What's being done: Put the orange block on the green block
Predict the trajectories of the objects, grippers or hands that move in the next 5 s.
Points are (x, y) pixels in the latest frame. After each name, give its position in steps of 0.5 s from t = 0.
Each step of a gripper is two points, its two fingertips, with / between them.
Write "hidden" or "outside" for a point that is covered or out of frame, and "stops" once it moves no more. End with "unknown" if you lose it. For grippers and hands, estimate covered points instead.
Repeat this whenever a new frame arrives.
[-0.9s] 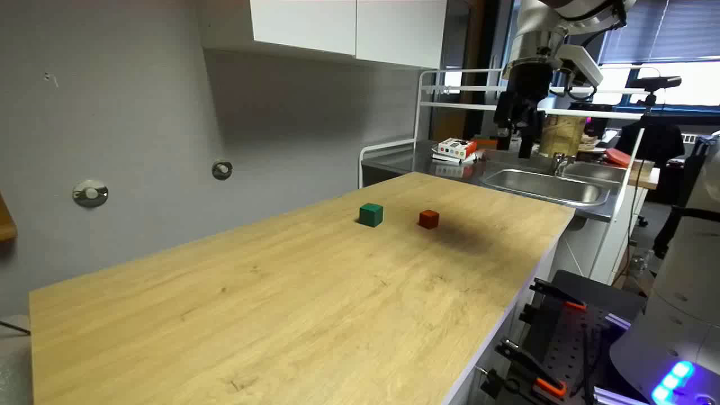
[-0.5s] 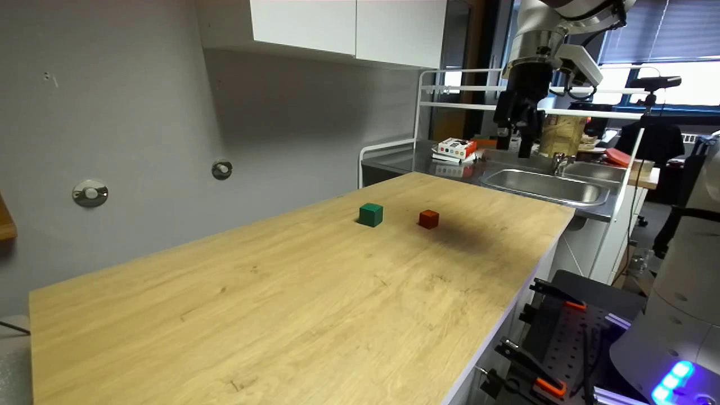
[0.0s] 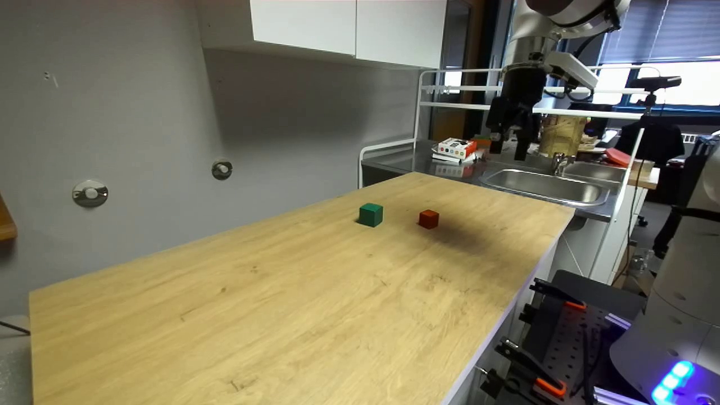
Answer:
orange block: (429, 219) (429, 219) (429, 219) (429, 219) (430, 219) (424, 208) (414, 194) (392, 182) (381, 185) (373, 193) (372, 199)
gripper: (519, 160)/(496, 154) (481, 171)/(453, 170) (450, 188)/(422, 189) (444, 207)/(417, 211) (438, 220)/(421, 224) (435, 212)/(424, 214) (424, 195)/(412, 197) (397, 182)/(385, 185) (386, 185)/(374, 188) (378, 192)/(366, 196) (377, 200)/(366, 205)

